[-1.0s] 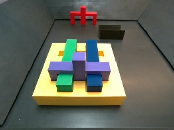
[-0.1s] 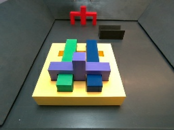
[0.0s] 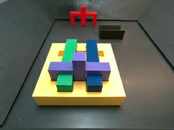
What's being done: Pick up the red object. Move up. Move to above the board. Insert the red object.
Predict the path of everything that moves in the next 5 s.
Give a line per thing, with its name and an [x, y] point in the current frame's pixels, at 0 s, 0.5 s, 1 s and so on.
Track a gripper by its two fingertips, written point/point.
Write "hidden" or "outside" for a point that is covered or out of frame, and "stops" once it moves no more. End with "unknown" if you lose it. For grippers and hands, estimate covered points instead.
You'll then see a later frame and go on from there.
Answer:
red three-pronged block: [83, 15] [83, 15] [83, 15] [83, 15] [83, 15] [83, 15] [82, 15] [81, 15] [81, 8] [80, 0] hidden
robot gripper: [75, 2]/[91, 3] [75, 6]/[90, 6] [76, 9]/[90, 10] [75, 11]/[90, 11] [75, 11]/[90, 12] [76, 11]/[88, 11] [77, 11]/[87, 11] [78, 10]/[85, 11] outside outside outside

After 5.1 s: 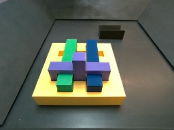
red three-pronged block: hidden hidden hidden hidden [82, 0] [80, 5] [80, 19] [79, 28] [81, 31] [81, 36] [80, 39]
robot gripper: outside outside outside outside outside outside [72, 12]/[86, 12] [72, 22]/[86, 22] [74, 24]/[88, 25] [74, 30]/[87, 30] [73, 34]/[86, 34]

